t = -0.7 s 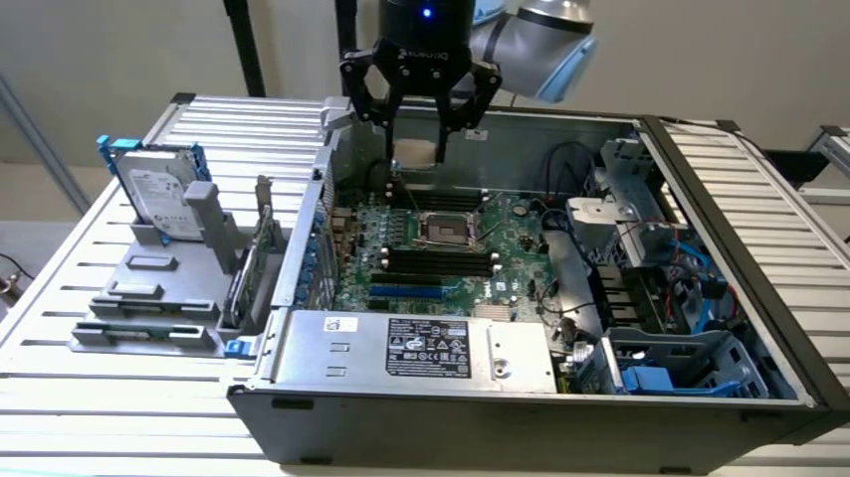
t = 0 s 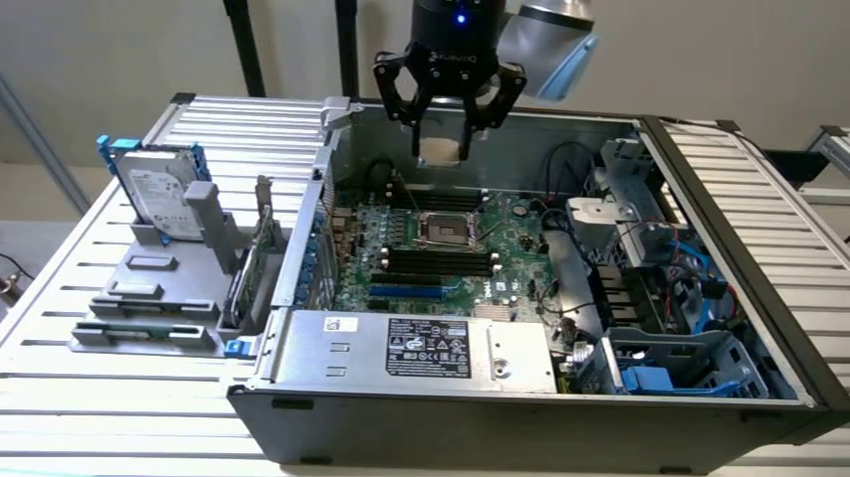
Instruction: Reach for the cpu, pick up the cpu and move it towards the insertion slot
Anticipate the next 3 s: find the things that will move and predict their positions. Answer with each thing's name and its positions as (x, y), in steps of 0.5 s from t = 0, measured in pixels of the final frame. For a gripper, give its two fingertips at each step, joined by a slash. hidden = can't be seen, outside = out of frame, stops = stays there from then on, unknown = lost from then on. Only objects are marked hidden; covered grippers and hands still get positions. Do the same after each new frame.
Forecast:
square metallic CPU: (440, 151) (447, 148) (454, 144) (457, 141) stops
gripper: (459, 157)/(417, 154) (466, 154)/(425, 151) (472, 150)/(432, 147) (476, 146)/(436, 144) stops

